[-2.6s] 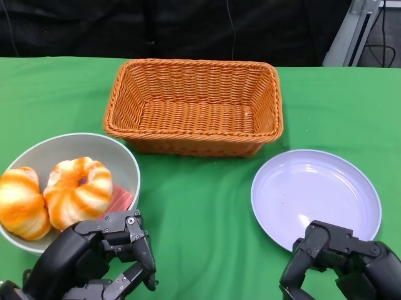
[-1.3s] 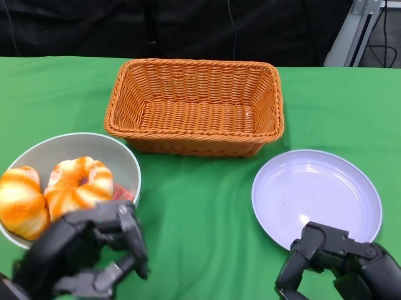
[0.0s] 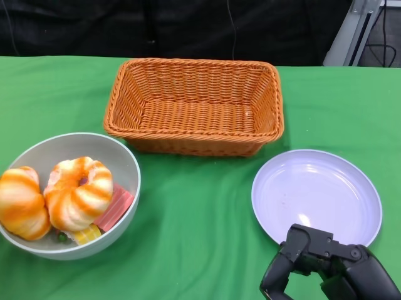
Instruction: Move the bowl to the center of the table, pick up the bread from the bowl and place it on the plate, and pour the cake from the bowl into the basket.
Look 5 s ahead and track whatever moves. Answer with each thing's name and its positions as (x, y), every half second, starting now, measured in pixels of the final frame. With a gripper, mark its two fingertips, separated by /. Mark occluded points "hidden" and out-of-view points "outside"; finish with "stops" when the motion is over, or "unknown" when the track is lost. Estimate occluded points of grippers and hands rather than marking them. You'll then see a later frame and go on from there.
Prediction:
grey bowl: (70, 196) (70, 196) (70, 196) (73, 197) (83, 199) (104, 205) (128, 212) (152, 218) (165, 221) (175, 218) (176, 217)
ring-shaped striped bread: (78, 194) (78, 194) (78, 194) (83, 195) (94, 197) (115, 203) (138, 209) (161, 215) (173, 217) (183, 215) (185, 214)
oblong croissant bread: (23, 204) (23, 204) (23, 204) (27, 204) (36, 206) (58, 212) (82, 222) (107, 229) (119, 232) (129, 225) (129, 223)
yellow cake slice: (80, 230) (80, 230) (80, 230) (84, 232) (93, 235) (114, 241) (138, 249) (163, 255) (175, 257) (180, 254) (180, 254)
salmon-pink cake slice: (111, 206) (111, 206) (111, 206) (115, 208) (125, 211) (145, 217) (168, 223) (191, 228) (202, 229) (210, 231) (210, 231)
left gripper: outside outside outside (10, 159)/(7, 157) (21, 157)/(21, 159) (38, 162)/(44, 166) (53, 168)/(67, 177) (72, 172)/(90, 185) (82, 173)/(100, 189) (85, 165)/(107, 182) (84, 160)/(102, 173)
right gripper: (263, 291)/(269, 299) (262, 291)/(268, 299) (260, 289)/(267, 299) (259, 288)/(266, 299) (259, 288)/(265, 299) (257, 288)/(263, 299) (254, 287)/(260, 299) (252, 287)/(258, 299) (250, 289)/(257, 299) stops

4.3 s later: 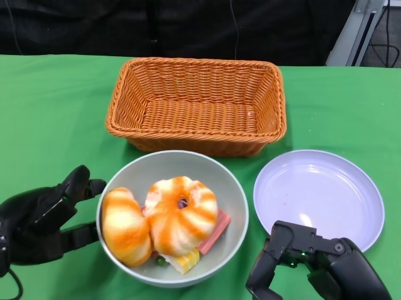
oblong croissant bread: (126, 227) (133, 222) (124, 224) stops
left gripper: (84, 167)/(105, 184) (87, 162)/(109, 178) (80, 158)/(91, 166) (79, 169)/(78, 153) (74, 180)/(73, 158) (67, 187)/(78, 179) (69, 190)/(77, 183) (68, 190)/(75, 184) (66, 189)/(72, 183) (67, 188)/(74, 182) (69, 191)/(75, 185)
right gripper: (249, 288)/(256, 299) (249, 287)/(255, 299) (249, 286)/(256, 298) (255, 286)/(261, 297) (264, 279)/(262, 280) (258, 261)/(241, 238) (228, 243)/(196, 194) (213, 236)/(174, 178) (202, 233)/(157, 169) (190, 242)/(148, 179) (182, 257)/(144, 194)

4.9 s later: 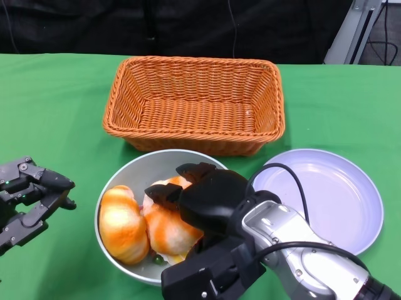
ring-shaped striped bread: (179, 215) (174, 220) (166, 195) (200, 190) (249, 192) (303, 199) (309, 206) (305, 216) (308, 218) (315, 225) (320, 230)
yellow cake slice: (177, 254) (172, 255) (169, 252) stops
left gripper: (68, 191)/(75, 185) (71, 194)/(78, 187) (72, 195)/(79, 188) (72, 195)/(79, 188) (72, 194)/(79, 187) (74, 194)/(81, 187) (72, 195)/(80, 189) stops
right gripper: (185, 257)/(145, 191) (172, 254)/(140, 206) (164, 229)/(137, 182) (198, 229)/(172, 174) (244, 234)/(221, 172) (293, 234)/(278, 179) (299, 236)/(287, 187) (300, 249)/(281, 195) (305, 252)/(284, 191) (303, 251)/(286, 190) (290, 249)/(274, 187)

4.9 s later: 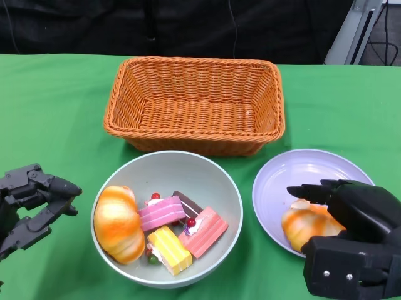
left gripper: (74, 197)/(82, 191) (72, 195)/(80, 188) (70, 192)/(78, 185) (68, 189)/(76, 182) (61, 186)/(69, 179) (59, 183)/(67, 176) (58, 184)/(66, 177) (58, 184)/(66, 177) (57, 184)/(65, 177) stops
right gripper: (301, 249)/(287, 189) (242, 248)/(223, 179) (183, 246)/(160, 169) (123, 244)/(96, 159) (121, 248)/(98, 162) (122, 255)/(98, 173) (122, 266)/(97, 186) (124, 267)/(99, 189) (125, 266)/(102, 189) stops

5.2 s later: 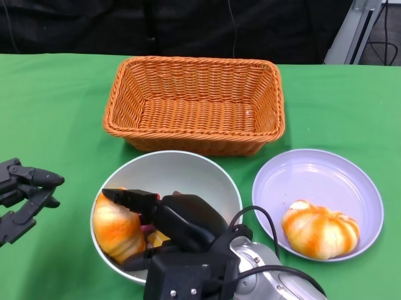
grey bowl: (167, 219) (160, 217) (157, 215) (163, 216) stops
oblong croissant bread: (118, 226) (113, 225) (113, 225) (123, 222) (133, 215) (141, 214) stops
yellow cake slice: (169, 251) (164, 249) (162, 247) hidden (167, 247) stops
left gripper: (55, 187)/(64, 180) (55, 189)/(63, 182) (54, 189)/(63, 181) (54, 188)/(63, 181) (54, 188)/(63, 180) (53, 185)/(63, 178) (53, 185)/(63, 178) (53, 184)/(62, 177) (53, 183)/(62, 175) (53, 182)/(62, 174) (52, 179)/(60, 170)
right gripper: (122, 267)/(102, 191) (117, 260)/(96, 189) (117, 253)/(98, 192) (128, 235)/(110, 192) (143, 223)/(128, 188) (154, 215)/(140, 186) (181, 220)/(163, 182) (171, 241)/(149, 174) (190, 226)/(146, 174) (195, 217)/(143, 176) (184, 223)/(125, 189)

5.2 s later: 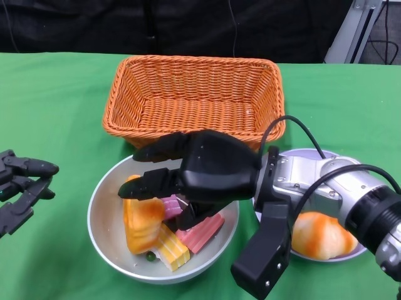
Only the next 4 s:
oblong croissant bread: (143, 214) (143, 214) (140, 217) (138, 209) (139, 194) (161, 164) (224, 178) (278, 179) (311, 178)
left gripper: (51, 178)/(59, 169) (53, 177)/(58, 167) (48, 175)/(54, 166) (50, 176)/(57, 167) (53, 177)/(60, 168) (52, 178)/(60, 169) (49, 180)/(57, 172) (43, 182)/(52, 173) (40, 182)/(49, 174)
right gripper: (179, 225)/(118, 194) (174, 239)/(111, 216) (169, 247)/(110, 232) (154, 237)/(111, 227) (145, 220)/(116, 212) (169, 186)/(143, 172) (234, 197)/(212, 184) (284, 193)/(267, 178) (310, 186)/(297, 171)

